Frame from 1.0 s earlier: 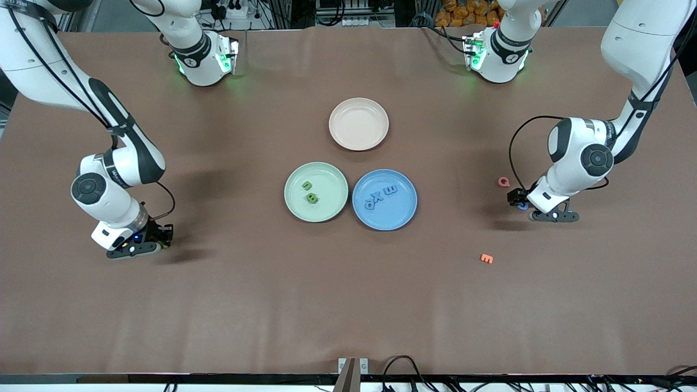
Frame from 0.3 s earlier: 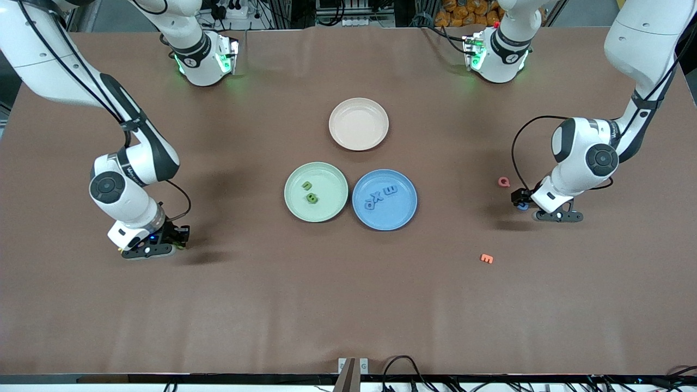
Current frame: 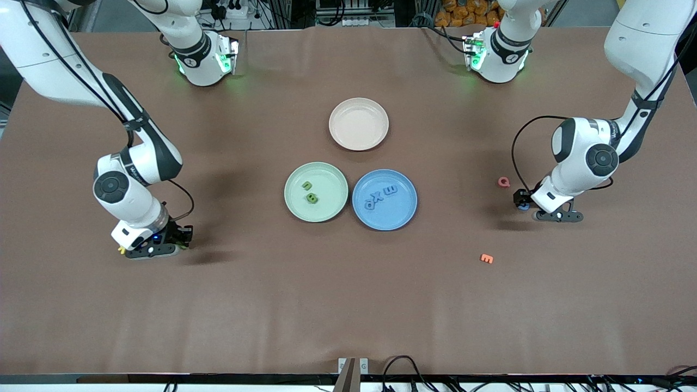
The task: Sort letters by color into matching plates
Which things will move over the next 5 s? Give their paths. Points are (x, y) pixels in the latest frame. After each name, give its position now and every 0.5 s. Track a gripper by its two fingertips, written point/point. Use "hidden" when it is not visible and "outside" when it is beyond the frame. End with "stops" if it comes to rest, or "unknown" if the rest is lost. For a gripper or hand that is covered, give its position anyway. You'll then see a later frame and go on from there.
green letter: (182, 245) (201, 244) (227, 238) hidden hidden hidden (304, 193) stops
blue letter: (524, 206) (527, 207) (529, 213) (512, 221) (480, 224) (435, 220) (410, 213) (399, 210) stops
robot's left gripper: (517, 204)/(540, 205) (522, 206)/(533, 207) (523, 212)/(533, 212) (505, 221)/(516, 220) (470, 226)/(481, 224) (429, 220)/(439, 218) (404, 209)/(415, 207) (388, 202)/(408, 199) (400, 216)/(429, 209) (436, 232)/(465, 223) (497, 230)/(528, 225)
robot's right gripper: (178, 246)/(188, 245) (195, 245)/(205, 244) (223, 237)/(233, 237) (254, 224)/(264, 223) (281, 211)/(291, 209) (301, 197)/(313, 196) (289, 199)/(317, 197) (241, 227)/(271, 225) (183, 249)/(213, 246) (134, 254)/(165, 251) (94, 251)/(127, 249)

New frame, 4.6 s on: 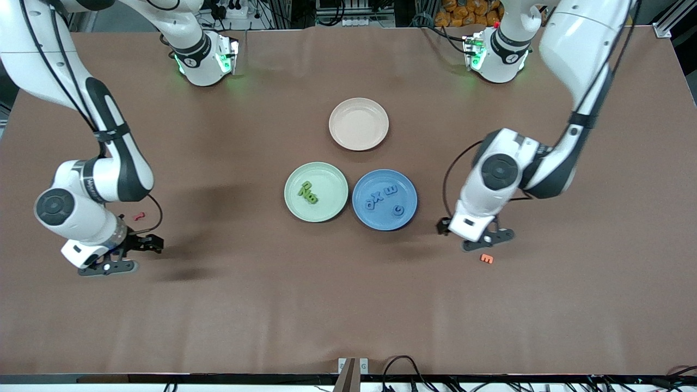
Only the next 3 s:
robot's left gripper: (448, 233)/(477, 225) (506, 225)/(539, 223) (541, 211)/(577, 210) (551, 189)/(588, 184) (564, 177)/(603, 171) (586, 159)/(628, 156) (589, 145)/(633, 143)
robot's right gripper: (128, 253)/(159, 250) (86, 251)/(120, 249) (31, 235)/(71, 235) (6, 203)/(53, 204) outside/(37, 174) outside/(48, 142) (21, 160)/(66, 159)

